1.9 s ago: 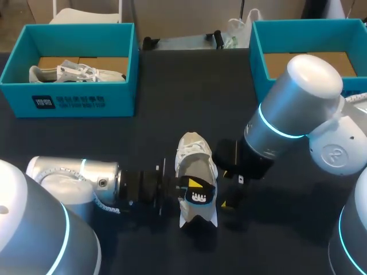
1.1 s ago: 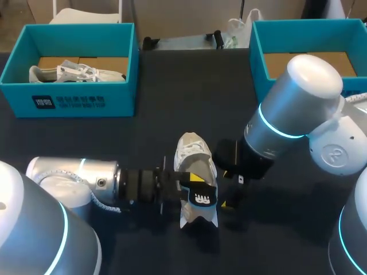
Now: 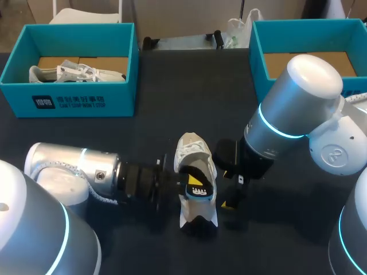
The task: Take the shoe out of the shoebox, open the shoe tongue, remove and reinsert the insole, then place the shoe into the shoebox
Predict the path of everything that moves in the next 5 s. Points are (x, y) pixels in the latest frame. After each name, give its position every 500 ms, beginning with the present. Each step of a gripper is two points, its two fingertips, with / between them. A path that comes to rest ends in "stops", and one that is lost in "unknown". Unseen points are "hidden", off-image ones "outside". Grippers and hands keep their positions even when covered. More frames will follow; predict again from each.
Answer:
black insole with white logo: (197, 182) (200, 180) (200, 179) (199, 179) (199, 178) (198, 177) stops
robot's left gripper: (201, 187)/(201, 189) (205, 186)/(205, 188) (208, 181)/(206, 190) (207, 187)/(206, 189) (205, 184)/(205, 185) (207, 176)/(206, 188) (204, 189)/(203, 191) (209, 182)/(208, 187) (206, 182)/(205, 187) stops

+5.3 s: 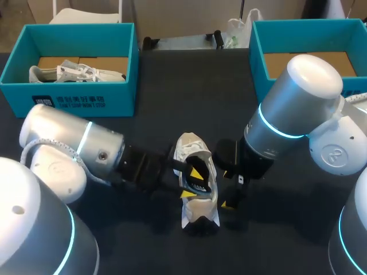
robot's left gripper: (202, 181)/(196, 193) (193, 181)/(185, 193) (182, 169)/(172, 179) (175, 158)/(163, 165) (168, 152)/(165, 152) (173, 153)/(172, 153) (184, 162)/(184, 162) (190, 182)/(189, 181) (192, 199)/(192, 199) (192, 194)/(192, 194) (187, 197)/(186, 197)
robot's right gripper: (226, 207)/(227, 180) (241, 204)/(241, 177) (261, 198)/(260, 171) (290, 192)/(290, 166) (301, 192)/(301, 165) stops

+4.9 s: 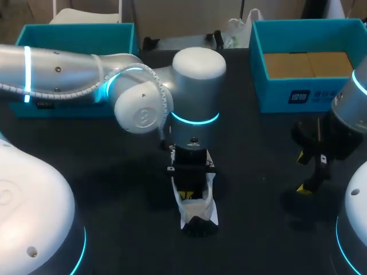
robot's left gripper: (185, 197)/(184, 197) (198, 194)/(197, 194) (188, 191)/(187, 191) (185, 191)/(185, 191) (186, 188)/(186, 188) (189, 193)/(188, 193) (193, 190)/(193, 190) (197, 205)/(197, 205) (200, 199)/(200, 199) (202, 194)/(201, 194) (196, 185)/(195, 185)

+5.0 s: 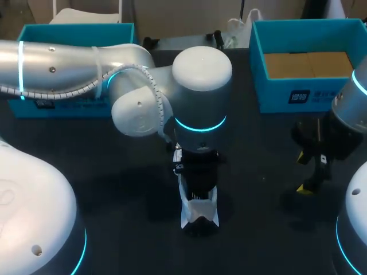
robot's left gripper: (196, 185)/(195, 185) (200, 185)/(183, 187) (210, 180)/(178, 186) (208, 181)/(176, 187) (210, 180)/(178, 187) (209, 172)/(178, 179) (209, 164)/(178, 171) (212, 153)/(180, 160) (205, 129)/(175, 136) (195, 122)/(179, 125) (194, 127)/(184, 128)

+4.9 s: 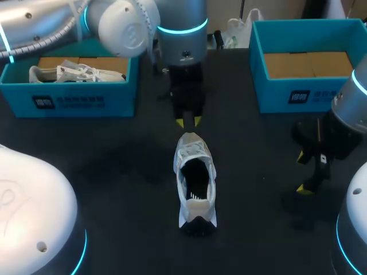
robot's left gripper: (193, 123)/(184, 125) (196, 146)/(187, 147) (195, 160)/(187, 160) (202, 156)/(192, 157) (201, 176)/(191, 176) (196, 164)/(187, 165) (205, 171)/(197, 172) (197, 159)/(188, 160) (202, 172)/(193, 172) (201, 156)/(190, 158) (201, 155)/(175, 167)

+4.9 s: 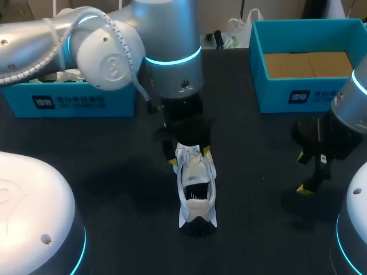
white sneaker: (196, 179) (196, 179) (196, 179) (196, 179) (196, 179) (196, 179) (196, 179) (196, 179) (195, 179) (194, 172) (194, 157)
robot's left gripper: (200, 156)/(178, 164) (201, 155)/(169, 170) (191, 171)/(168, 196) (187, 181)/(180, 216) (192, 194)/(192, 230) (193, 198)/(194, 233) (197, 196)/(199, 229) (198, 204)/(199, 233) (196, 215)/(197, 233) (196, 221)/(196, 227) (188, 192)/(188, 198)

